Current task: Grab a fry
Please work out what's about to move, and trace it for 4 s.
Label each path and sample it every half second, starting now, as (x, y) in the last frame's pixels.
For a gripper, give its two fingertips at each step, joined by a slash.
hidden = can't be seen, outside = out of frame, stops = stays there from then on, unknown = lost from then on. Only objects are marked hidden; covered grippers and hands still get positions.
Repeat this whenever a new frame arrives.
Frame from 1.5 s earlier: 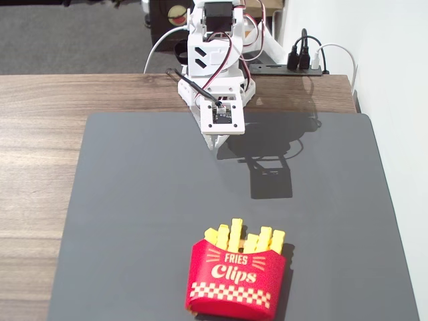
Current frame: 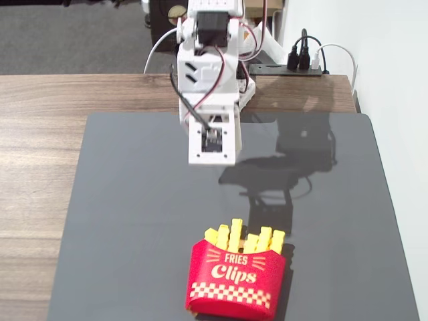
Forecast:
yellow fry clip: (233, 249) (233, 249) (233, 249) (233, 249) (232, 249) (230, 238) (223, 208) (215, 170) (209, 147)
gripper: (205, 161)/(223, 161) (211, 202)/(234, 202) (225, 226)/(247, 226) (228, 236)/(239, 236) (230, 235)/(235, 236) (232, 219)/(237, 219) (229, 180)/(234, 180) (221, 139)/(226, 139) (208, 126)/(214, 126)

